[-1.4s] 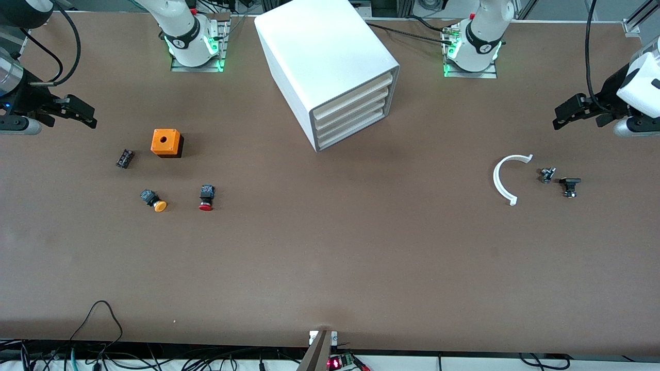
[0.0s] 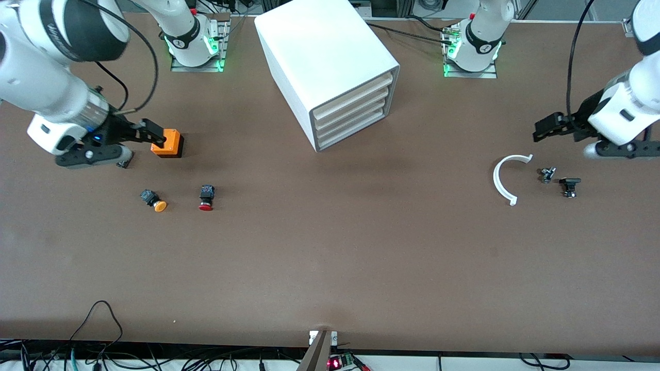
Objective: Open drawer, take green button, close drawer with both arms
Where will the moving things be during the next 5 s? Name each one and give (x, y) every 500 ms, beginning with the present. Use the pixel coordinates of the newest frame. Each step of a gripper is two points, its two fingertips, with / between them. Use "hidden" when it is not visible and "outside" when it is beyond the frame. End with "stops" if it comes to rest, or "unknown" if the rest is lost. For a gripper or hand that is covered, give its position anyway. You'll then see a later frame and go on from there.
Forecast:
white drawer: (333, 103) (333, 103) (333, 103) (333, 103) (333, 103) (351, 121) (363, 138) stops
robot's left gripper: (535, 138)/(572, 138) (459, 152)/(484, 156) (386, 137)/(401, 139) (363, 118)/(378, 123) (359, 107)/(367, 110) (373, 127)/(378, 129) (398, 158)/(408, 160) (485, 172)/(507, 183) (557, 118)/(598, 121) stops
robot's right gripper: (126, 151)/(161, 146) (150, 174)/(185, 166) (164, 180)/(198, 171) (166, 181)/(201, 172) (178, 182)/(212, 172) (191, 184)/(225, 170) (262, 179)/(287, 154) (329, 151)/(342, 121) (346, 161)/(348, 132) (342, 173)/(338, 146) (361, 161)/(355, 135)

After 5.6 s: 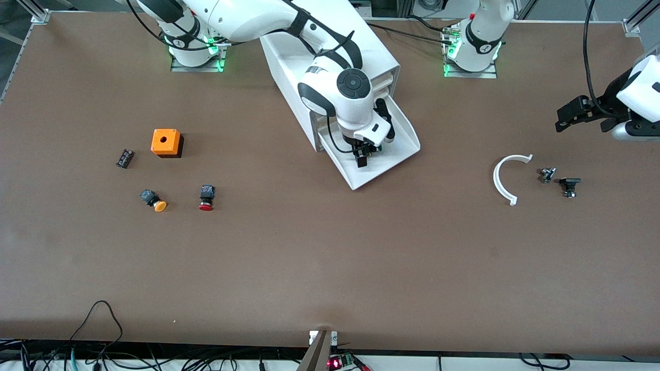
white drawer: (363, 138) (363, 138) (363, 138) (363, 138) (363, 138) (363, 138) (363, 138) (363, 138) (363, 138) (353, 126) (342, 113)
robot's left gripper: (559, 128)/(600, 128) (559, 129)/(600, 129) (559, 129)/(600, 129) (559, 129)/(600, 129) (560, 130)/(601, 129) (555, 131)/(595, 131) (530, 133)/(566, 136) (450, 181)/(479, 174) (398, 193)/(421, 181) (387, 172)/(410, 162) (358, 135)/(381, 125)
robot's right gripper: (359, 163)/(353, 138) (362, 161)/(356, 136) (363, 160)/(357, 135) (362, 159)/(357, 140) (364, 154)/(361, 142) (372, 157)/(370, 146) (344, 187)/(349, 175) (281, 203)/(293, 195) (244, 200)/(257, 196) (241, 195)/(252, 191) (234, 194)/(252, 187)

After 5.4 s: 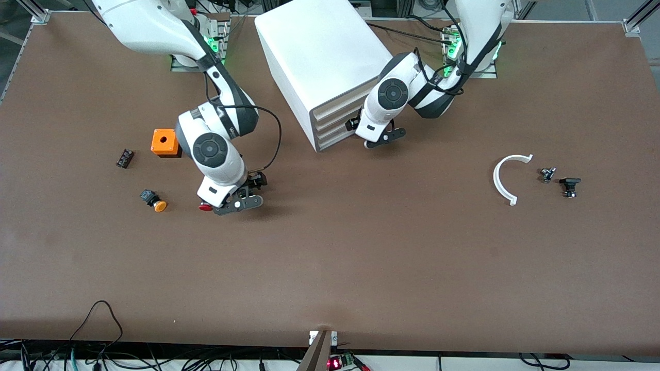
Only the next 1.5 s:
robot's left gripper: (353, 126)/(376, 117) (400, 173)/(424, 162) (503, 151)/(535, 147) (545, 113)/(585, 110)
robot's right gripper: (228, 194)/(257, 188) (199, 182)/(232, 184) (116, 180)/(153, 191) (57, 153)/(98, 161)

